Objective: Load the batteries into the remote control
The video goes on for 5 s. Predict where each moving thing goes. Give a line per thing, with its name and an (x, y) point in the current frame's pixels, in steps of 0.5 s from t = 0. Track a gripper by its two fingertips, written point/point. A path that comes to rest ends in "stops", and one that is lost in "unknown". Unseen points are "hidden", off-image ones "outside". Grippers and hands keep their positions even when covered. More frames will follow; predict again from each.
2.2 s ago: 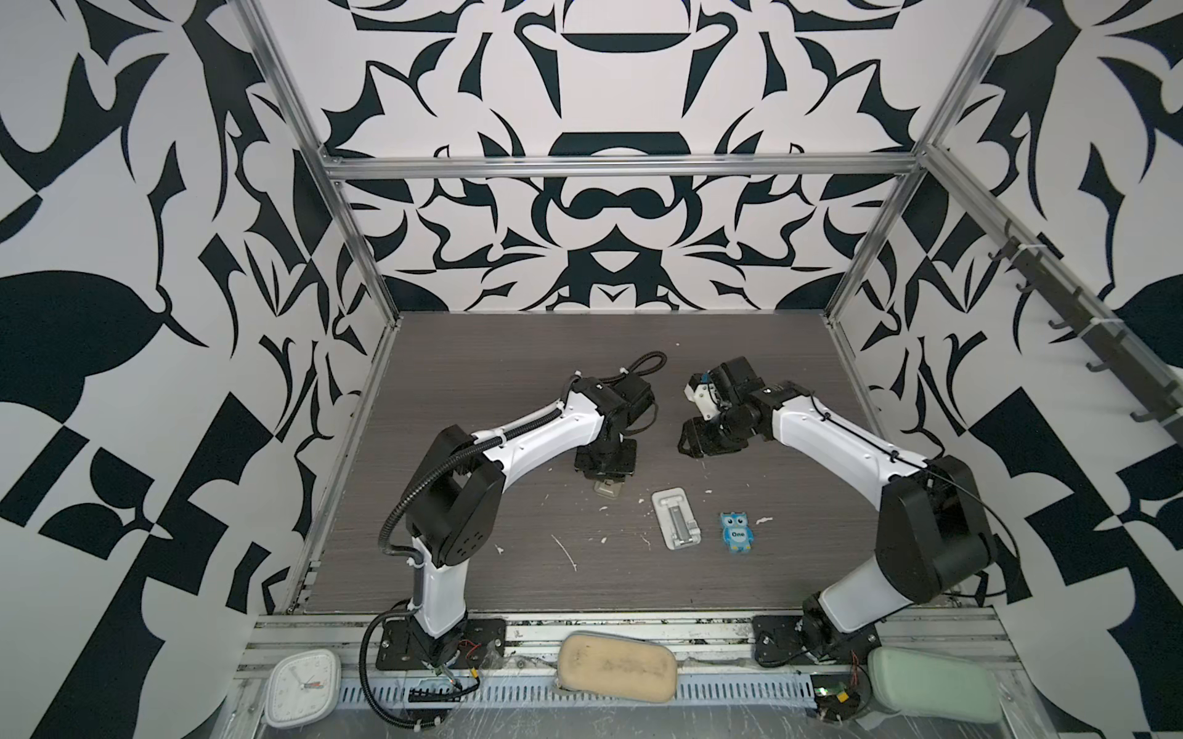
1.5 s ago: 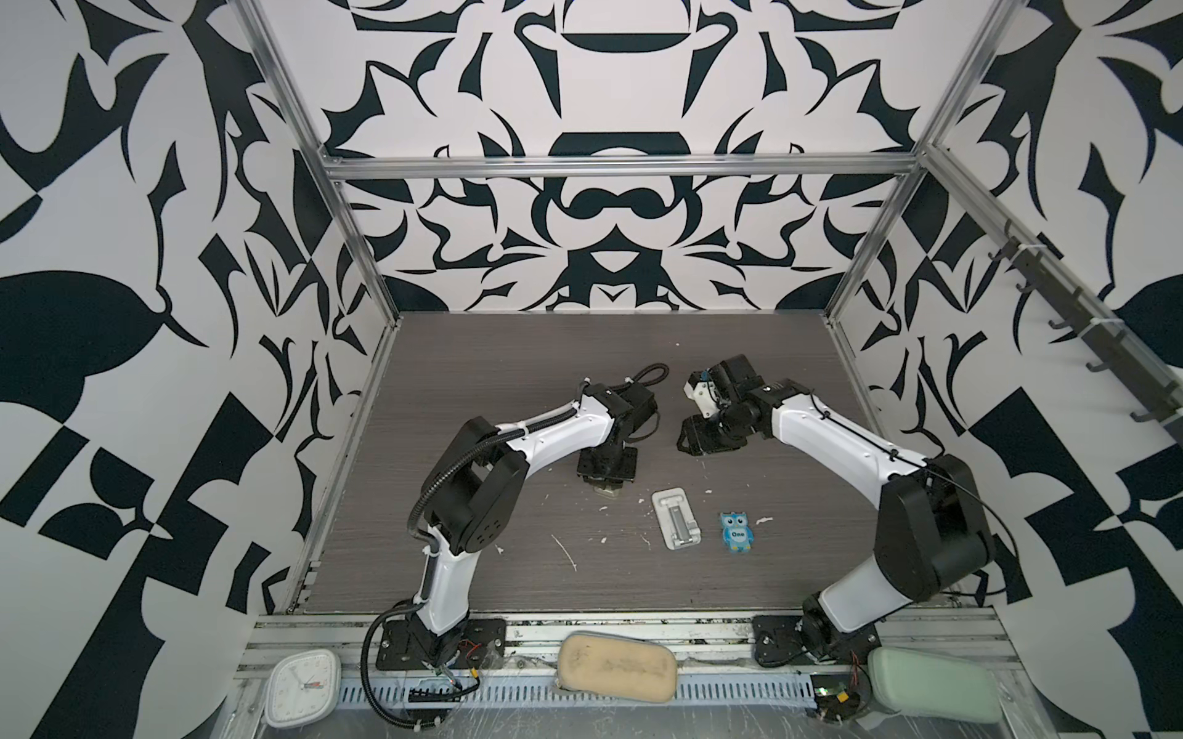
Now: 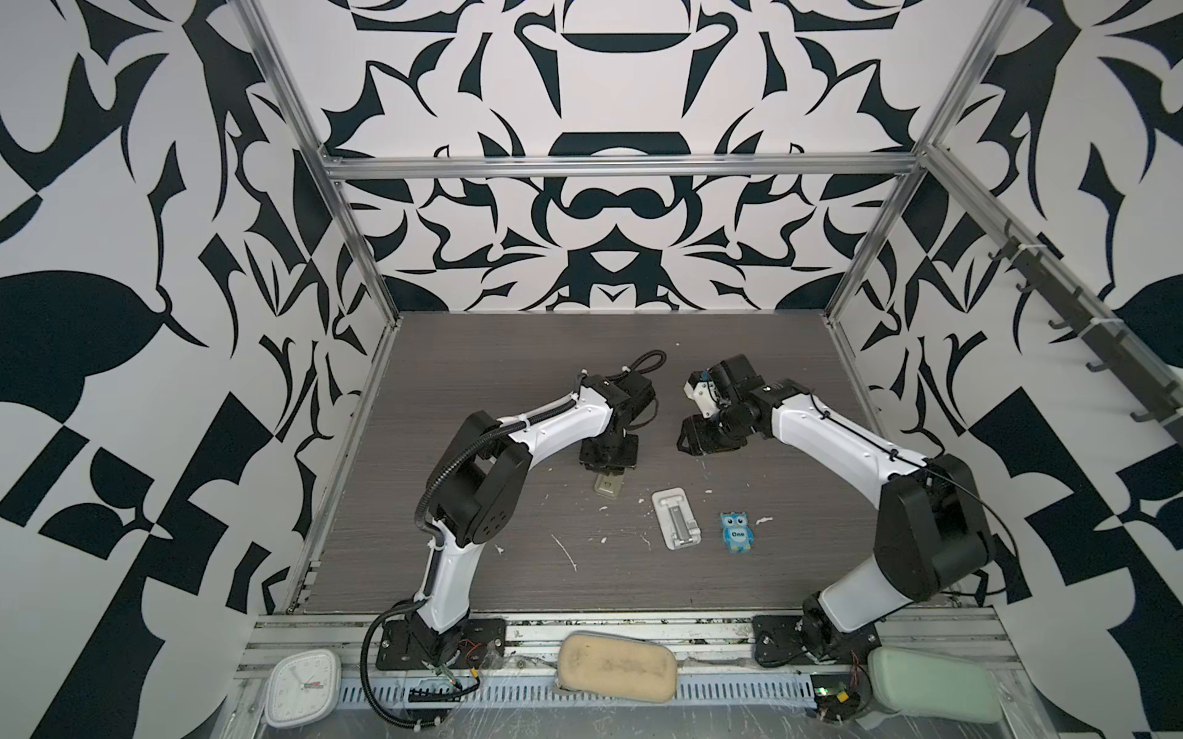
white remote control: (612, 467) (612, 467) (612, 467) (612, 467) (612, 467) (612, 467) (612, 467) (609, 467) (618, 413) (645, 390) (649, 375)
robot's left gripper: (609, 470)/(615, 470) (610, 473)/(619, 474) (600, 459)/(625, 462) (591, 455)/(615, 459) (590, 455)/(613, 461) (594, 465)/(625, 471) (593, 475)/(621, 478) (594, 476)/(616, 478) (607, 427)/(627, 424) (641, 408)/(654, 405) (649, 396)/(660, 394)
robot's right gripper: (678, 447)/(700, 444) (678, 447)/(700, 444) (677, 446)/(701, 443) (676, 445)/(704, 441) (677, 446)/(704, 442) (678, 445)/(705, 441) (678, 446)/(706, 442) (679, 439)/(706, 436) (663, 404)/(684, 404) (648, 366)/(656, 366) (646, 357)/(650, 358)

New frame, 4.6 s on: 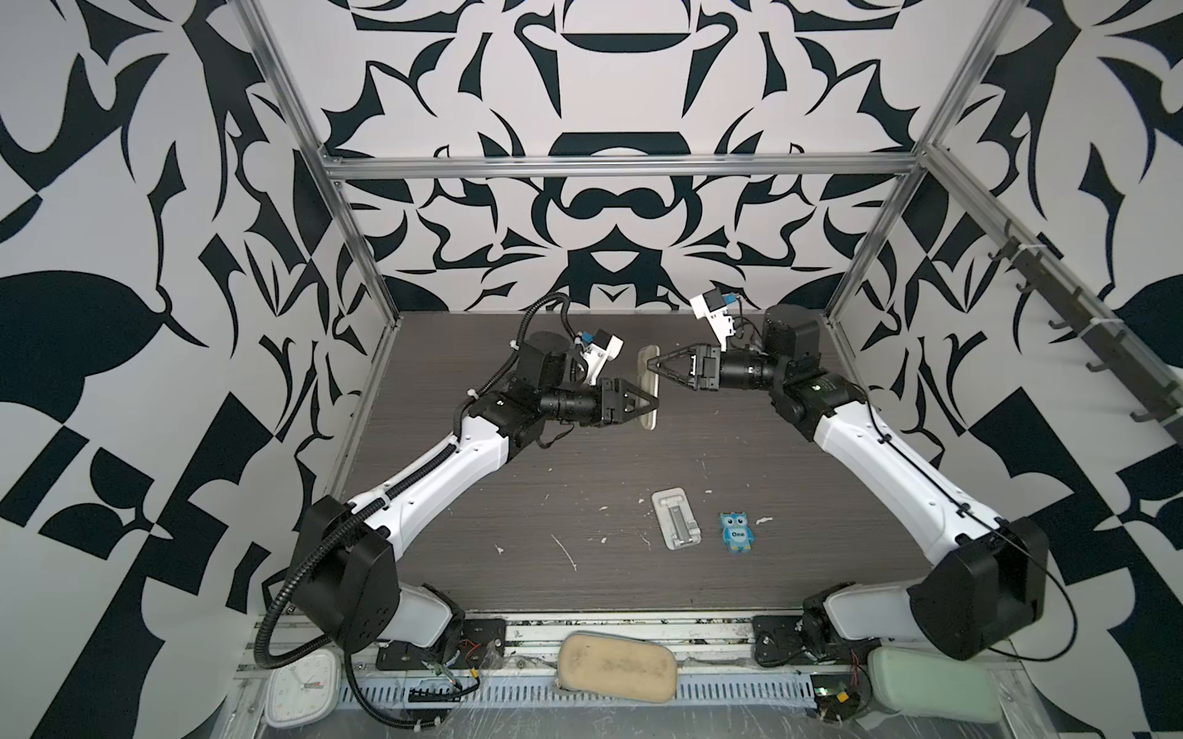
white remote control: (649, 388) (649, 373) (649, 368) (649, 364) (658, 366) (679, 371) (698, 387) (713, 424) (725, 440) (727, 448) (726, 451)
robot's left gripper: (643, 406)/(656, 403) (649, 395)/(660, 392) (652, 387)/(661, 384) (654, 386)/(662, 383) (656, 385)/(663, 383) (645, 391)/(663, 386) (607, 421)/(643, 415) (607, 433)/(648, 436) (606, 439)/(648, 443) stops
robot's right gripper: (648, 364)/(655, 365) (645, 356)/(649, 357) (639, 362)/(640, 362) (639, 365)/(638, 365) (640, 360)/(639, 362) (646, 363)/(652, 364) (684, 396)/(706, 392) (700, 428)/(722, 423) (712, 439)/(733, 436) (713, 451)/(735, 448) (714, 450)/(736, 448)

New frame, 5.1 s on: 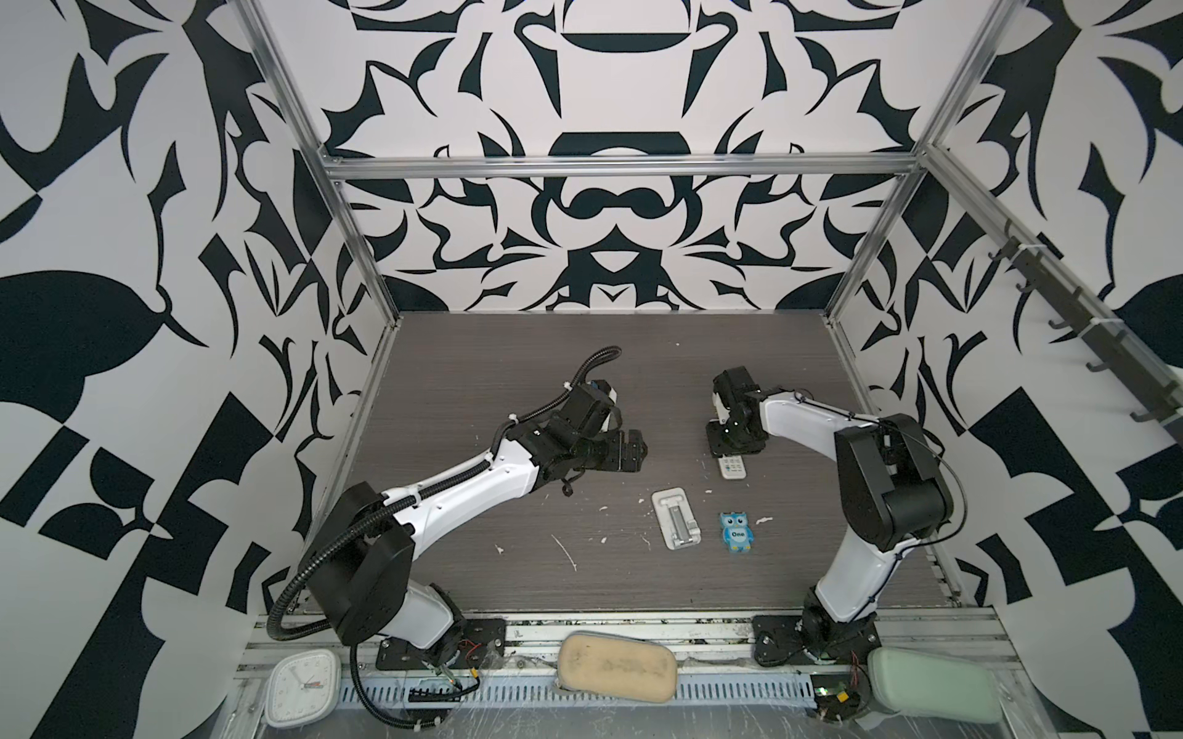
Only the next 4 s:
robot's left gripper: (601, 447)/(645, 449) (584, 446)/(630, 450) (558, 450)/(603, 452) (435, 456)/(481, 434) (408, 465)/(456, 449) (417, 431)/(463, 419) stops
robot's right gripper: (714, 450)/(736, 448) (711, 437)/(747, 433) (721, 414)/(768, 410) (762, 428)/(812, 434) (758, 426)/(806, 430) (747, 420)/(792, 422) stops

